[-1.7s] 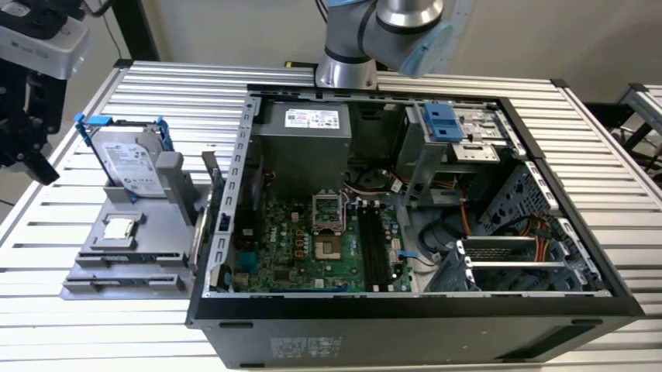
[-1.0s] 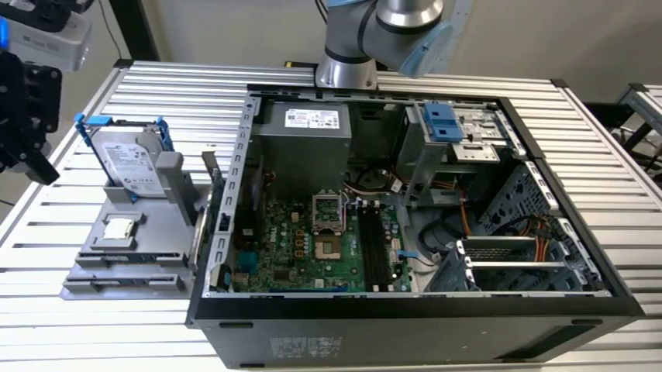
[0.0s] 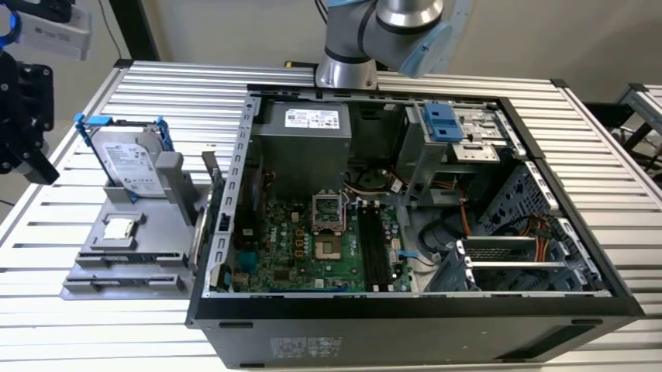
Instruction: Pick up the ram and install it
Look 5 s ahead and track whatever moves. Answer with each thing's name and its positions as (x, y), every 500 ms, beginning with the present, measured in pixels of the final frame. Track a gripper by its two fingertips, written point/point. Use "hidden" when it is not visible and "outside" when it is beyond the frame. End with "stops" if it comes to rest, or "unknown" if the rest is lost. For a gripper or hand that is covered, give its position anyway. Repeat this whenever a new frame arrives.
gripper: (49, 179)/(49, 179) (48, 179)/(48, 179) (48, 179)/(48, 179) (47, 180)/(47, 180) (47, 180)/(47, 180) (49, 169)/(41, 187) (55, 140)/(23, 208) (55, 140)/(23, 208) (55, 140)/(22, 208) (61, 143)/(22, 210) (64, 148)/(27, 215)

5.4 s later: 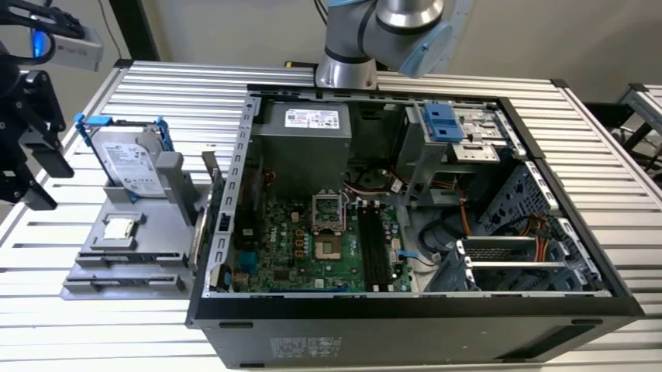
gripper: (68, 153)/(31, 220) (71, 158)/(36, 224) (74, 162)/(40, 228) (78, 167)/(45, 233) (79, 174)/(46, 240) (80, 181)/(47, 248) (83, 184)/(52, 251) (86, 187)/(56, 253) (89, 191)/(59, 258) (91, 195)/(63, 261) (94, 199)/(66, 265)

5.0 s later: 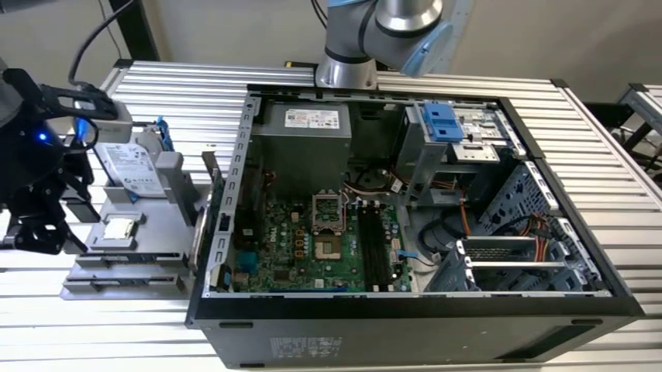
gripper: (94, 199)/(66, 265) (97, 203)/(70, 268) (100, 207)/(74, 271) (102, 211)/(77, 274) (105, 214)/(80, 277) (107, 217)/(83, 280) (109, 220)/(86, 283) (111, 223)/(88, 285) (112, 227)/(90, 289) (113, 232)/(91, 295) (114, 236)/(93, 299)

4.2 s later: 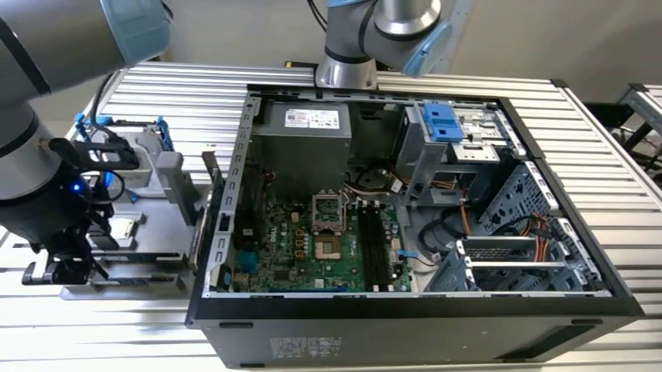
gripper: (113, 229)/(90, 292) (113, 234)/(91, 297) (115, 237)/(94, 299) (117, 240)/(96, 302) (119, 243)/(98, 304) (120, 245)/(100, 307) stops

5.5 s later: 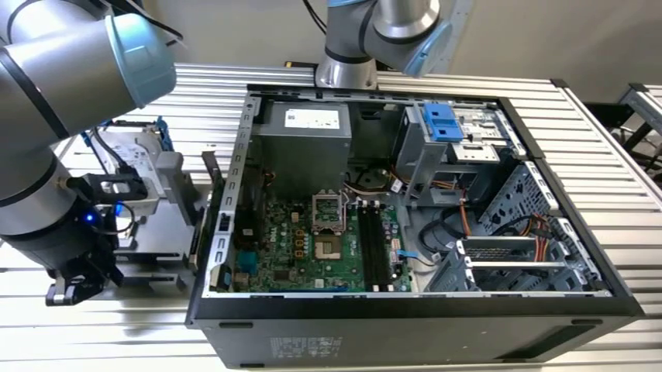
RAM stick: (123, 282) (123, 282) (123, 282) (123, 282) (123, 282) (122, 281) (121, 279) (120, 277) (119, 275) (117, 273) (115, 271)
gripper: (120, 249)/(99, 310) (120, 249)/(99, 310) (114, 281)/(114, 281) (114, 281)/(114, 281) (114, 281)/(114, 281) (112, 279)/(112, 279) (111, 278)/(111, 278) (109, 276)/(109, 276) (108, 274)/(108, 274) stops

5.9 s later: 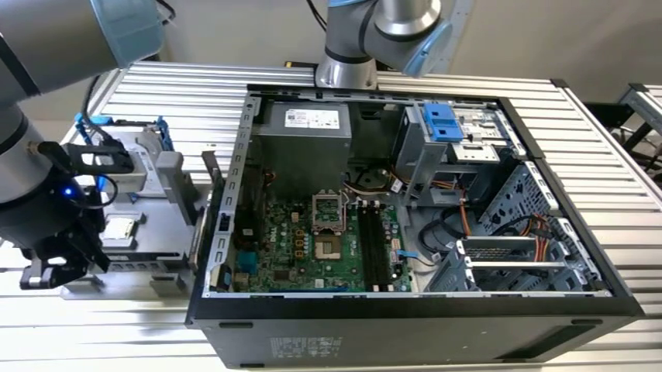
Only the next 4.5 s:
RAM stick: (112, 267) (110, 264) (107, 262) (104, 258) (101, 253) (97, 248) (94, 243) (90, 238) (87, 234) (83, 229)
gripper: (101, 267)/(101, 267) (98, 264)/(98, 264) (96, 261)/(96, 261) (93, 258)/(93, 258) (89, 254)/(89, 254) (84, 249)/(84, 249) (80, 245)/(80, 245) (76, 240)/(76, 240) (72, 236)/(72, 236) (67, 231)/(67, 231)

